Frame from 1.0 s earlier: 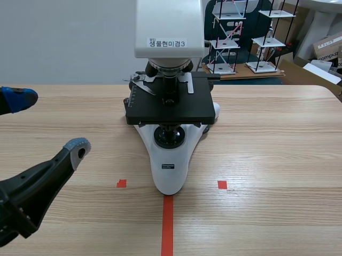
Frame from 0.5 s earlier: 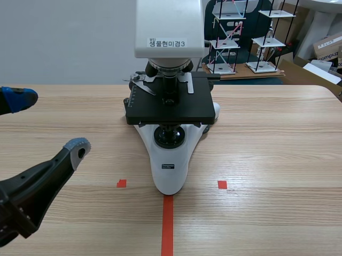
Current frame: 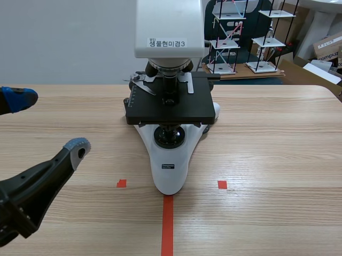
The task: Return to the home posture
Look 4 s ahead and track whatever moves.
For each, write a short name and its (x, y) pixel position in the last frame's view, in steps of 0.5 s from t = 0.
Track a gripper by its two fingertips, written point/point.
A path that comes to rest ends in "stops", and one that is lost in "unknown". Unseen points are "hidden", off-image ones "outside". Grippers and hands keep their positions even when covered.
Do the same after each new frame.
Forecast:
robot's right gripper: outside outside (281, 22)/(323, 0) (249, 134)/(288, 107) (250, 140)/(291, 106) stops

